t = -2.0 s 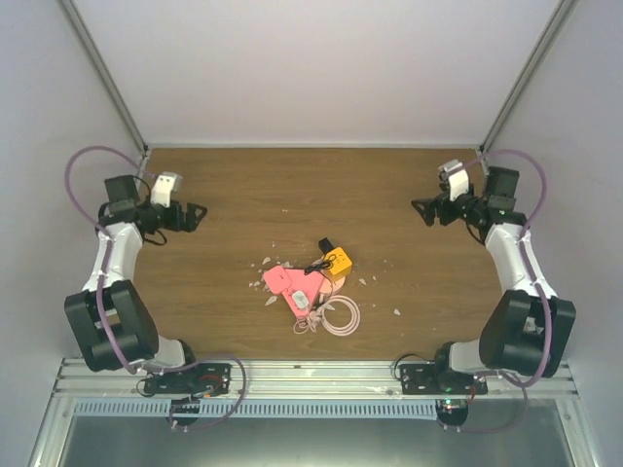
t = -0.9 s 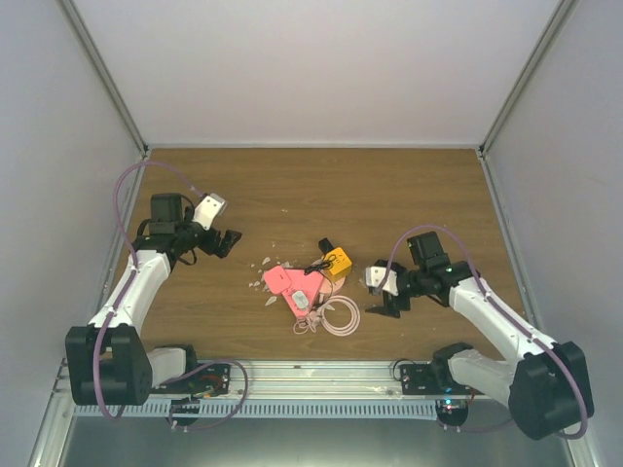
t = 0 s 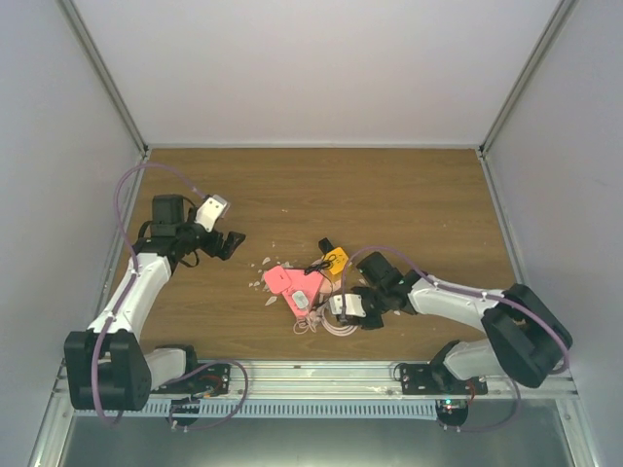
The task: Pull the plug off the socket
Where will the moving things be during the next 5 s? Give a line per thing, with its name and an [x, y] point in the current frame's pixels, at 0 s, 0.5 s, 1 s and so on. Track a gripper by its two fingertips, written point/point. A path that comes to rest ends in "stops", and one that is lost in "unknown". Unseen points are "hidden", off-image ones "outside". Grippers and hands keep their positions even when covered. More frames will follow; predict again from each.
pink square plug adapter: [277, 279] [283, 295] [298, 307] stops
pink triangular power strip: [301, 289] [305, 293] [314, 294] stops
white charger plug: [300, 300] [316, 302] [332, 296] [332, 296] [332, 296] [332, 296] [332, 296] hidden hidden hidden hidden
yellow cube socket: [337, 264] [327, 254] [314, 251] stops
black power adapter: [326, 246] [309, 245] [293, 251] stops
coiled pink power cord: [340, 315] [350, 300] [352, 280] stops
round pale pink socket: [328, 277] [319, 271] [314, 269] stops
robot's left gripper: [218, 219]/[244, 237] [214, 221]/[242, 240] [238, 235]/[259, 261] [274, 265]/[282, 301] [276, 273]/[280, 311] [272, 277]/[270, 316] [282, 287]/[275, 325] [291, 293]/[284, 324] [297, 306]/[289, 329] [297, 303]/[290, 319] [303, 301]/[300, 312]
robot's right gripper: [344, 324]/[342, 316] [344, 297]/[344, 289] [348, 275]/[348, 267] [354, 263]/[356, 242] [345, 270]/[348, 230] [330, 311]/[323, 272] [331, 313]/[327, 286] [326, 303]/[324, 289] stops

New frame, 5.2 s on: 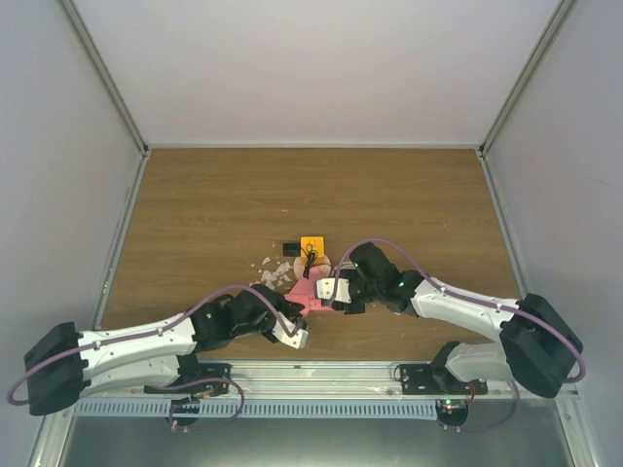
pink square plug adapter: [296, 305] [296, 304] [296, 304] hidden hidden [297, 290] [299, 286] [300, 282] [297, 280] [294, 277] [295, 274]
robot's left gripper: [302, 305]/[300, 313] [300, 299]/[291, 329] [301, 297]/[296, 313] [304, 293]/[303, 303] [302, 294]/[302, 300] [302, 291]/[302, 297] [304, 293]/[304, 298] [313, 289]/[313, 294] [307, 276]/[307, 281] [300, 272]/[300, 277] [299, 269]/[299, 274]
robot's right gripper: [324, 302]/[322, 289] [324, 301]/[323, 289] [324, 301]/[323, 288] [324, 301]/[323, 288] [324, 301]/[322, 288] [323, 301]/[322, 288] [324, 302]/[322, 290] [324, 301]/[322, 290] [324, 301]/[322, 289] [323, 306]/[321, 276] [317, 291]/[315, 259]

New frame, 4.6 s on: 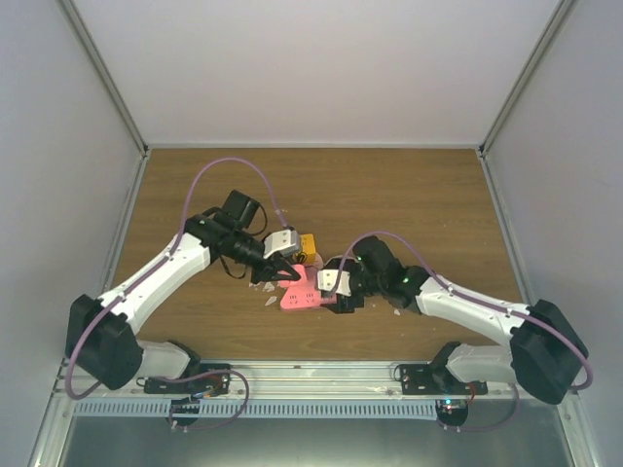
pink square plug adapter: [293, 275] [295, 274] [296, 273] [300, 267] [304, 261] [305, 260] [303, 260] [301, 259] [302, 258] [297, 255] [295, 255]
robot's left gripper: [299, 271]/[299, 276] [300, 269]/[300, 274] [301, 269]/[301, 274] [302, 265]/[302, 271] [283, 244]/[285, 266] [283, 252]/[285, 274] [288, 253]/[289, 268] [290, 255]/[292, 264] [292, 257]/[292, 262] [286, 253]/[286, 258] [284, 255]/[283, 260]
robot's right gripper: [322, 304]/[320, 272] [315, 286]/[314, 258] [307, 285]/[305, 270] [305, 277]/[304, 271] [315, 265]/[315, 259] [315, 266]/[314, 261] [312, 267]/[311, 262] [310, 266]/[309, 260] [310, 266]/[309, 261] [320, 267]/[318, 236] [316, 259]/[322, 222]

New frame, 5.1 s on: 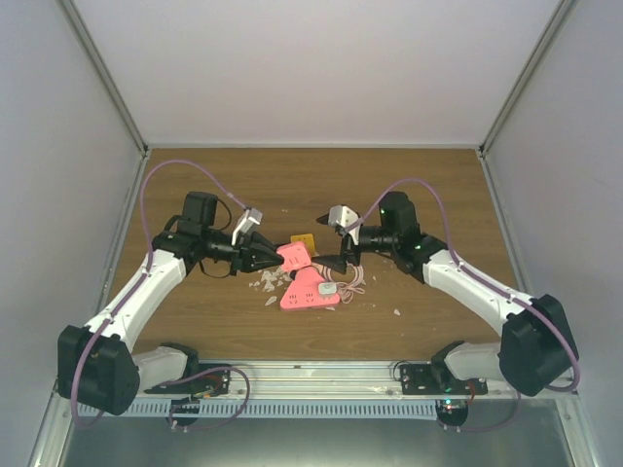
pink square plug adapter: [294, 256] [292, 256] [292, 255] [291, 255] [290, 255] [290, 254] [292, 255] [290, 251] [284, 242] [253, 203] [209, 192]
robot's left gripper: [283, 255]/[282, 259] [281, 255]/[280, 259] [281, 255]/[280, 258] [280, 255]/[280, 259] [280, 256]/[280, 259] [281, 255]/[281, 259] [283, 256]/[283, 261] [284, 255]/[285, 259] [276, 247]/[277, 251] [246, 204]/[249, 208] [197, 196]/[202, 199]
robot's right gripper: [312, 259]/[317, 222] [303, 265]/[307, 225] [298, 268]/[300, 228] [297, 271]/[298, 230] [295, 268]/[298, 229] [293, 265]/[297, 227] [292, 264]/[298, 226] [289, 254]/[296, 215] [296, 253]/[300, 211] [318, 261]/[324, 219] [325, 261]/[334, 221]

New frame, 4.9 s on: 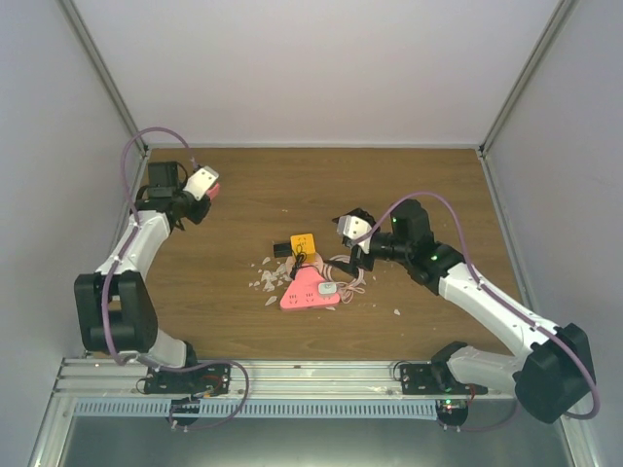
pink square plug adapter: [209, 192] hidden hidden hidden hidden hidden [177, 204] stops
robot's left gripper: [202, 196]/[207, 199] [178, 195]/[182, 199] [170, 195]/[173, 199] [170, 205]/[178, 215] [170, 199]/[186, 215] [206, 195]/[224, 216] [273, 237]/[281, 261] [280, 272]/[286, 294] [292, 280]/[295, 299] [307, 273]/[308, 283] [308, 273]/[309, 280]
robot's right gripper: [325, 261]/[334, 221] [325, 260]/[334, 221] [326, 256]/[337, 219] [326, 257]/[337, 219] [326, 263]/[334, 225] [331, 275]/[334, 234] [337, 297]/[335, 259] [329, 307]/[325, 276] [325, 302]/[322, 280] stops

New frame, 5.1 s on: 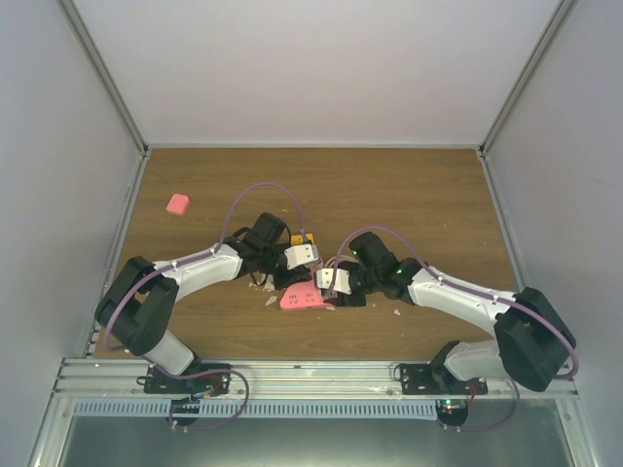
white charger plug: [327, 289] [327, 288] [327, 288] [328, 287] [328, 287] [325, 284] [325, 274] [329, 250] [333, 225] [338, 201] [340, 202]
robot's left gripper: [308, 272]/[310, 279] [310, 271]/[311, 277] [311, 270]/[312, 275] [312, 270]/[313, 275] [311, 268]/[313, 274] [313, 269]/[314, 275] [312, 270]/[314, 277] [310, 268]/[312, 281] [303, 209]/[312, 238] [293, 187]/[308, 218] [321, 195]/[333, 229]
robot's right gripper: [325, 301]/[323, 281] [323, 296]/[322, 286] [324, 294]/[323, 284] [324, 293]/[324, 283] [325, 292]/[323, 282] [320, 290]/[318, 281] [323, 286]/[321, 276] [328, 278]/[327, 267] [333, 224]/[335, 213] [336, 201]/[340, 195] [334, 202]/[337, 201]

